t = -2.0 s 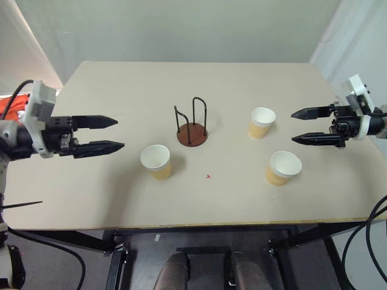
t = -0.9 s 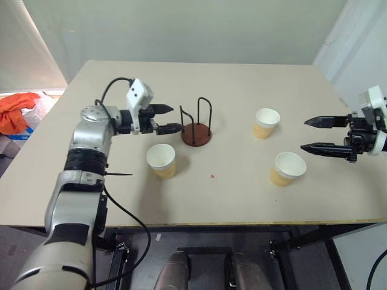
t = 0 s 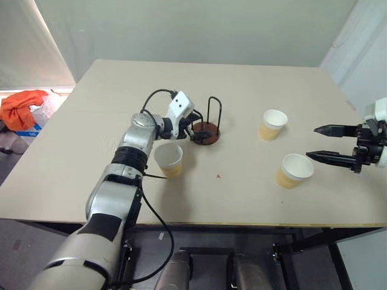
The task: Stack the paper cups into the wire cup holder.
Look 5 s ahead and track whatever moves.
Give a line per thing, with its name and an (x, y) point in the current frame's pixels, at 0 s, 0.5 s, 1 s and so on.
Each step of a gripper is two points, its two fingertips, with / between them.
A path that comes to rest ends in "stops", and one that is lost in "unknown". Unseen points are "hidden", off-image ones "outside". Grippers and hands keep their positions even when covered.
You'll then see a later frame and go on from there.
wire cup holder with wooden base: (206, 125) (207, 125) (216, 125) (227, 142) (229, 171) (228, 170) (224, 171) (222, 172) (221, 173) stops
yellow paper cup: (294, 170) (296, 171) (297, 171) (297, 172) (296, 171) (295, 170) (292, 170) (274, 162) (251, 151) (235, 143) (229, 153)
yellow paper cup: (273, 125) (274, 126) (275, 126) (274, 126) (273, 126) (272, 126) (267, 125) (266, 125) (264, 124) stops
yellow paper cup: (169, 160) (171, 160) (172, 161) (171, 162) (170, 162) (169, 162) (164, 165) (161, 166) (159, 168) stops
left gripper: (203, 116)/(213, 134) (209, 115)/(219, 129) (219, 120)/(222, 124) (229, 139)/(230, 141) (231, 170)/(232, 172) (220, 156)/(221, 183) (189, 141)/(188, 176) (170, 133)/(172, 169) (160, 130)/(166, 165) (152, 129)/(160, 164) (152, 125)/(162, 159)
right gripper: (314, 130)/(306, 153) (316, 132)/(307, 155) (317, 125)/(308, 149) (305, 136)/(300, 164) (286, 152)/(287, 184) (291, 152)/(291, 181) (291, 170)/(293, 198) (280, 162)/(275, 187) (260, 151)/(255, 170) (244, 144)/(239, 156) (250, 136)/(245, 147)

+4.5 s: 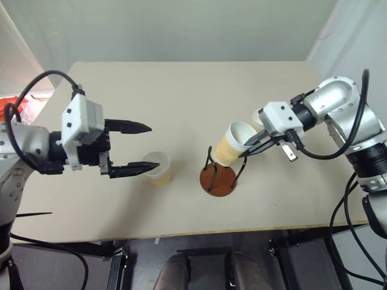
wire cup holder with wooden base: (221, 173) (220, 173) (218, 173) (217, 174) (216, 175) (212, 172) (212, 172) (212, 172) (212, 172) (212, 172) (217, 172)
yellow paper cup: (235, 143) (229, 153) (223, 162) (219, 168) (218, 169) (213, 167) (213, 168) (213, 169) (213, 169) (213, 169) (218, 168)
yellow paper cup: (262, 124) (262, 124) (261, 124) (257, 119) (233, 105) (227, 135) (220, 146) (212, 164) (212, 164) (212, 164) (218, 164)
yellow paper cup: (157, 169) (156, 169) (155, 169) (154, 169) (153, 170) (149, 169) (149, 169) (148, 169) (148, 169) (152, 170) (191, 92)
left gripper: (152, 129)/(160, 164) (152, 125)/(162, 159) (153, 120)/(165, 153) (150, 121)/(163, 152) (139, 122)/(151, 156) (140, 126)/(151, 160) (141, 131)/(150, 165) (144, 150)/(143, 184) (155, 164)/(154, 196) (154, 176)/(156, 184) (179, 94)/(199, 118)
right gripper: (244, 144)/(239, 156) (250, 136)/(245, 147) (255, 127)/(251, 137) (256, 121)/(252, 127) (242, 107)/(235, 119) (237, 138)/(232, 149) (228, 141)/(227, 157) (206, 126)/(220, 159) (204, 125)/(212, 162) (212, 124)/(216, 161) (281, 132)/(279, 164)

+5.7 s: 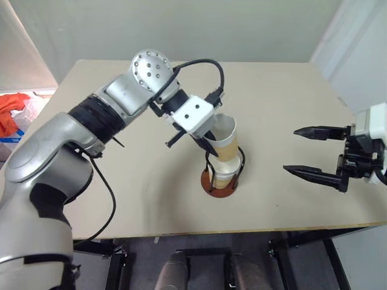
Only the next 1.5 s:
yellow paper cup: (224, 170) (223, 170) (220, 170) (216, 168)
yellow paper cup: (225, 166) (224, 166) (221, 165) (216, 164)
yellow paper cup: (222, 137) (221, 147) (220, 156) (216, 159)
left gripper: (216, 141)/(218, 156) (182, 147)/(185, 163) (141, 150)/(143, 166) (108, 155)/(112, 172)
right gripper: (293, 132)/(283, 167) (288, 130)/(280, 162) (282, 125)/(277, 153) (278, 123)/(276, 149)

